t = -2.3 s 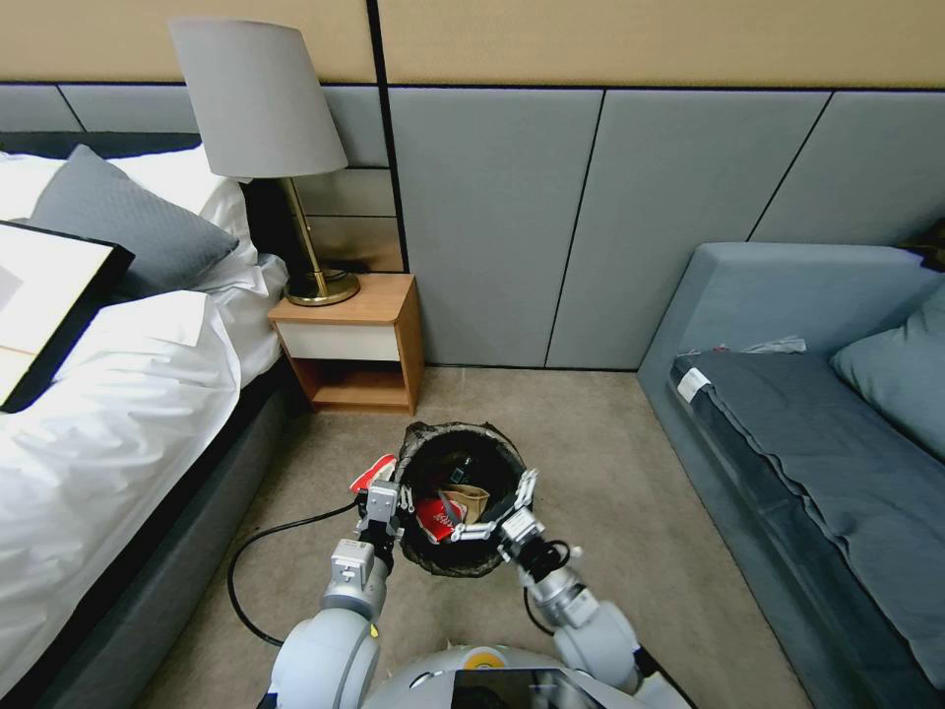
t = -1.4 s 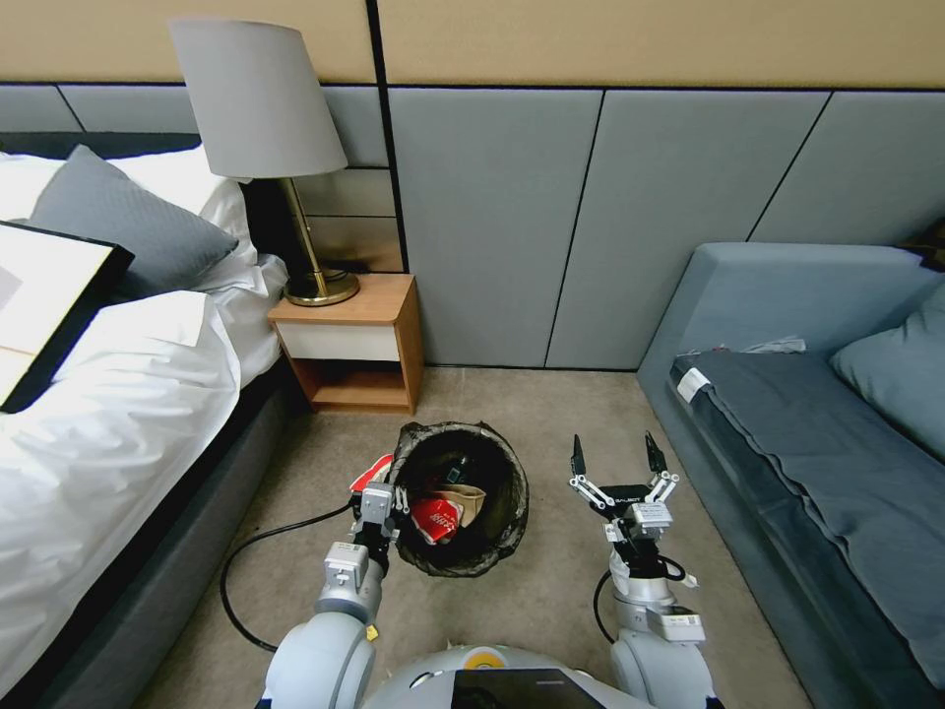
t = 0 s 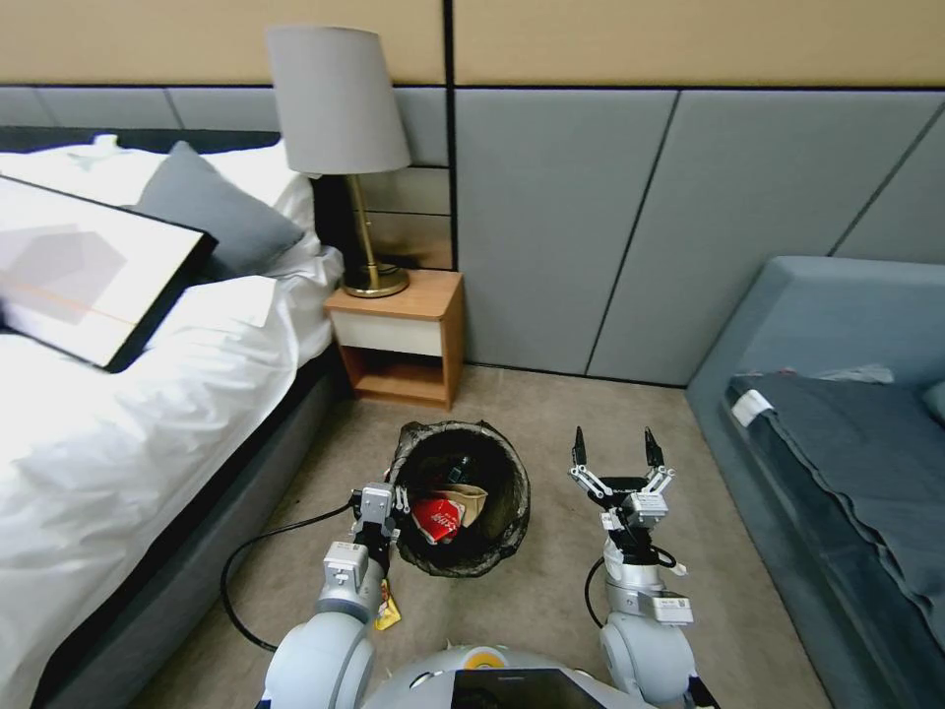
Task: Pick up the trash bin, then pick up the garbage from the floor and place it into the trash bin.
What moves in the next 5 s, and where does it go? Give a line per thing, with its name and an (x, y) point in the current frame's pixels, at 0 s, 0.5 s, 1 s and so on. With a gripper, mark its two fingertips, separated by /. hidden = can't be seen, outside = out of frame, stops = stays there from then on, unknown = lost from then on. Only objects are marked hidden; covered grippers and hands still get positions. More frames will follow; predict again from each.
crushed red and white paper cup: hidden hidden hidden hidden hidden (508, 459) (521, 462) (533, 465) (537, 470) (540, 482) (542, 489)
silver and brown snack wrapper: hidden hidden hidden hidden (535, 465) (552, 468) (567, 474) (582, 479) (586, 485) (589, 497) (591, 504)

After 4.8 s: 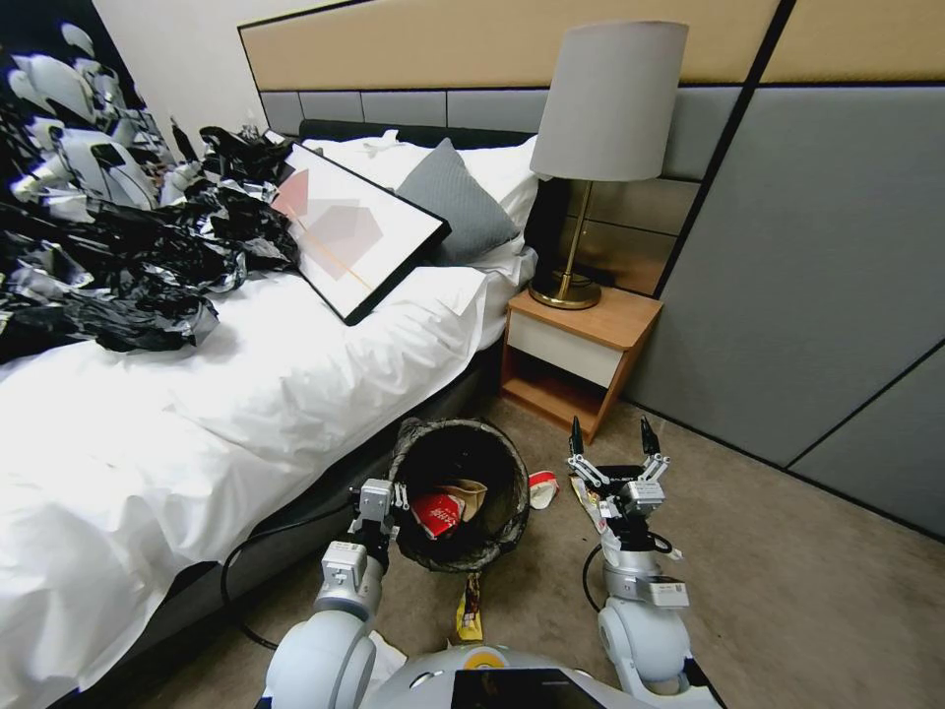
silver and brown snack wrapper: (591, 504) (591, 504) (591, 504) (591, 504) (591, 504) (591, 504) (591, 504) (591, 503) (592, 501) (592, 499) (590, 470)
robot's right gripper: (638, 418)/(574, 420) (637, 418)/(572, 421) (628, 428)/(575, 429) (613, 454)/(570, 455) (606, 477)/(569, 480) (602, 488)/(568, 493) (609, 502)/(576, 505) (606, 510)/(580, 512) (597, 509)/(588, 510) (595, 507)/(595, 507) (596, 471)/(596, 471)

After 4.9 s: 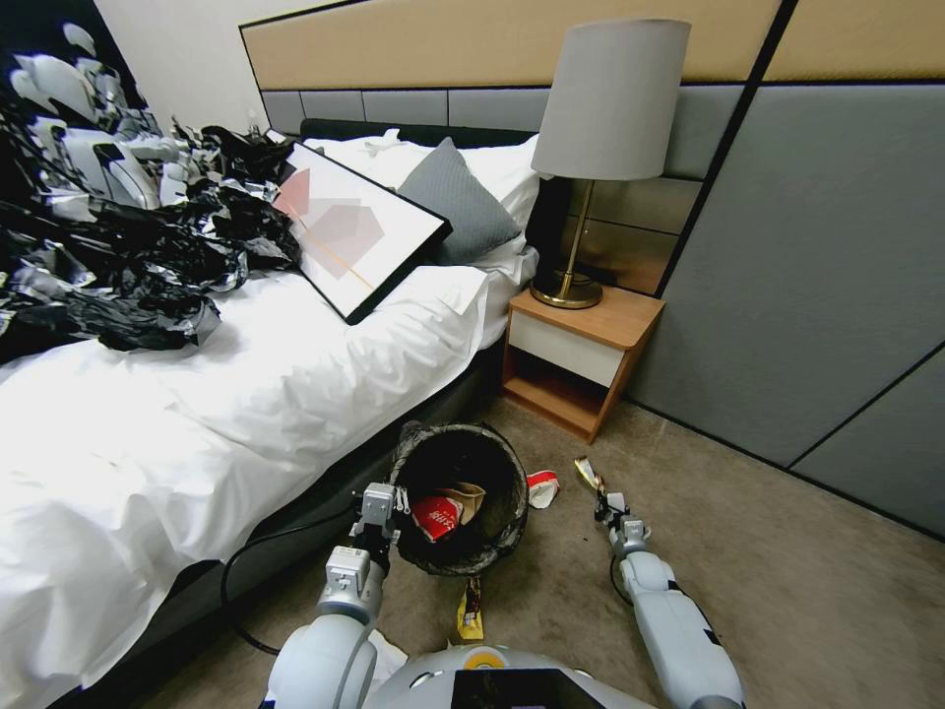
silver and brown snack wrapper: (594, 483) (576, 418) (490, 445) (478, 457) (465, 468) (459, 477) (462, 498) (462, 510) (458, 507) (455, 505) (452, 502)
robot's right gripper: (598, 487)/(598, 487) (570, 419)/(570, 419) (497, 451)/(497, 451) (463, 496)/(463, 496) (463, 485)/(463, 485) (471, 476)/(462, 485) (482, 469)/(453, 498) (492, 466)/(453, 506) (516, 439)/(467, 479) (619, 401)/(552, 418) (644, 407)/(584, 409)

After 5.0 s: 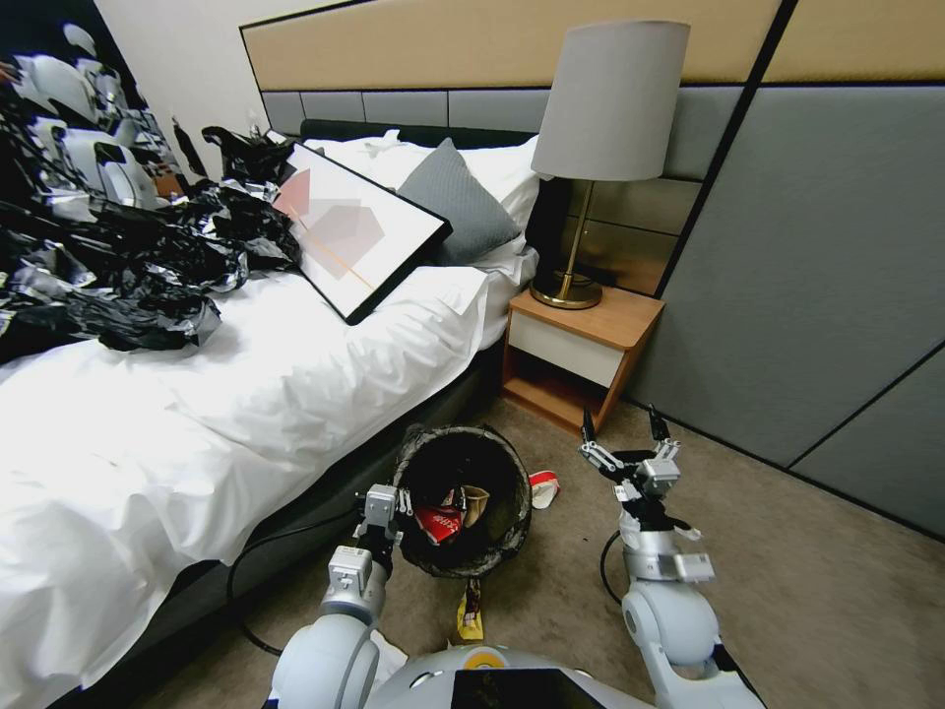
crushed red and white paper cup: (542, 489) (542, 489) (542, 489) (542, 489) (542, 489) (544, 485) (538, 490) (542, 479) (549, 463) (533, 416) (505, 410)
robot's right gripper: (644, 407)/(584, 409) (618, 423)/(573, 417) (577, 454)/(541, 446) (559, 474)/(527, 467) (556, 487)/(525, 479) (561, 497)/(532, 490) (552, 490)/(538, 486) (547, 483)/(547, 483) (555, 467)/(555, 467) (569, 400)/(568, 400) (500, 398)/(500, 398)

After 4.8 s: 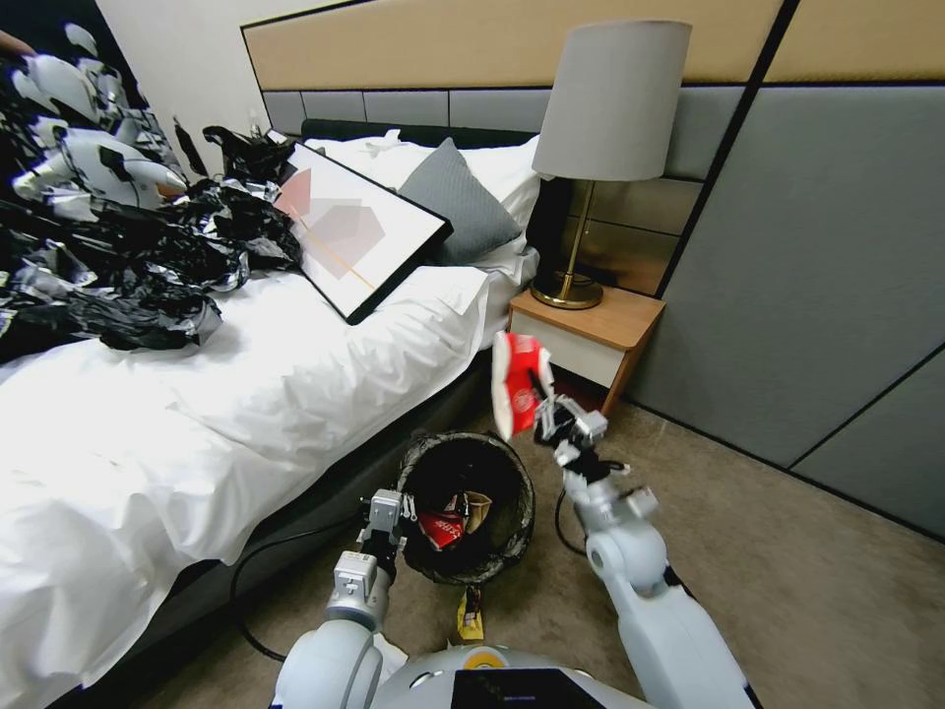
crushed red and white paper cup: (520, 384) (482, 448) (444, 513) (449, 514) (467, 508) (459, 498) (447, 486) (443, 483) stops
silver and brown snack wrapper: (456, 507) hidden hidden hidden hidden hidden (475, 489) (474, 483) (471, 480) stops
robot's right gripper: (540, 369)/(540, 369) (457, 462)/(457, 462) (453, 495)/(453, 496) (462, 494)/(454, 501) (481, 482)/(452, 504) (495, 471)/(454, 503) (569, 392)/(503, 420) (611, 377)/(535, 403) (639, 396)/(562, 414) (648, 414)/(578, 425) (646, 412)/(577, 422)

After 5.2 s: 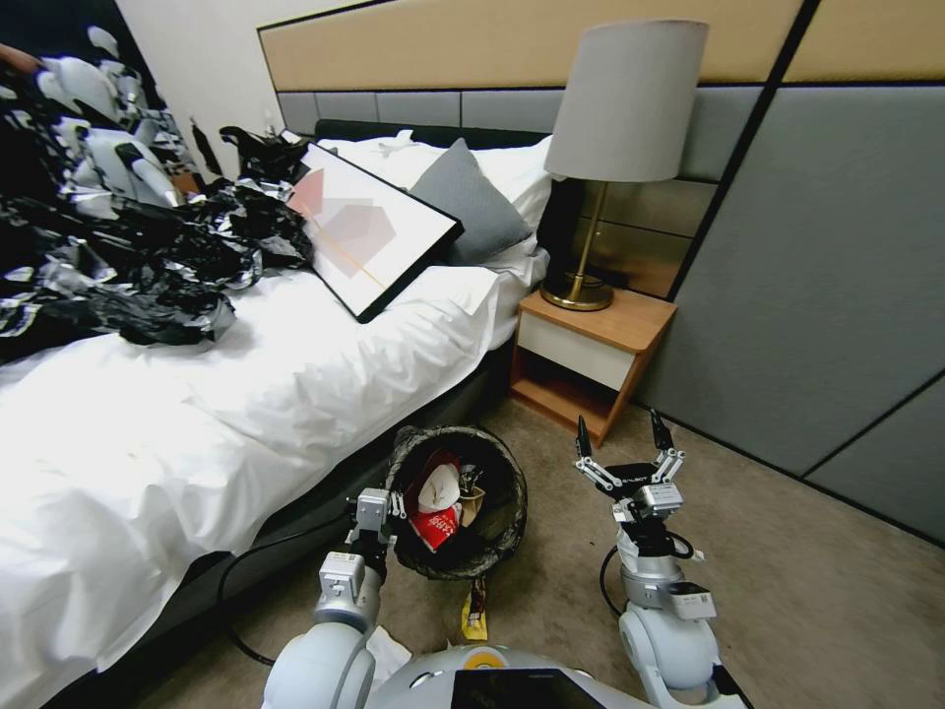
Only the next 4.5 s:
robot's right gripper: (648, 411)/(580, 419) (650, 410)/(582, 415) (646, 406)/(579, 412) (640, 405)/(574, 412) (640, 405)/(574, 412) (641, 404)/(574, 411) (633, 402)/(571, 406) (601, 459)/(553, 452) (565, 543)/(523, 542) (561, 562)/(520, 560)

